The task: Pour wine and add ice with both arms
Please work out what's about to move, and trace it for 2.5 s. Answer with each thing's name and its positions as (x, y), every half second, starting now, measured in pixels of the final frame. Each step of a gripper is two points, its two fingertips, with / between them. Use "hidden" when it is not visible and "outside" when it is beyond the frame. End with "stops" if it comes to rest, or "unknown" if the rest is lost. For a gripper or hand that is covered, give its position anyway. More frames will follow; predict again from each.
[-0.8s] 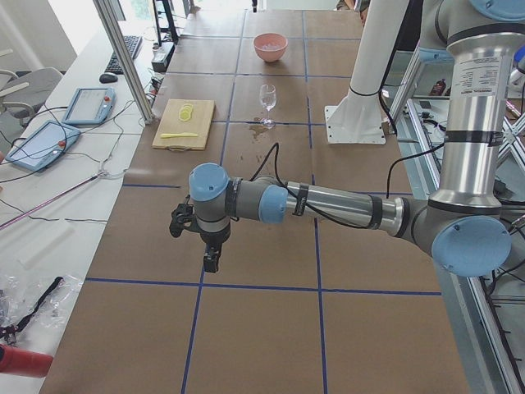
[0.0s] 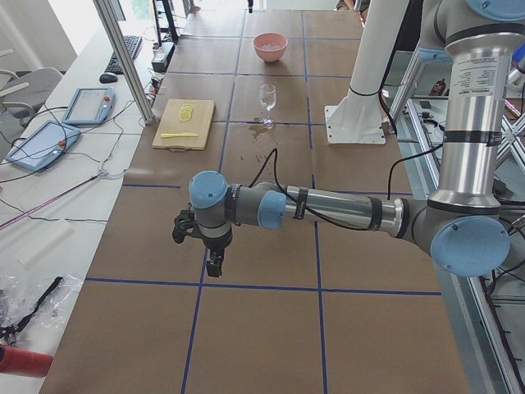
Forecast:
robot's left gripper: (218, 273)/(226, 246) (219, 273)/(227, 246) (222, 276)/(229, 248) (227, 276)/(232, 248) stops

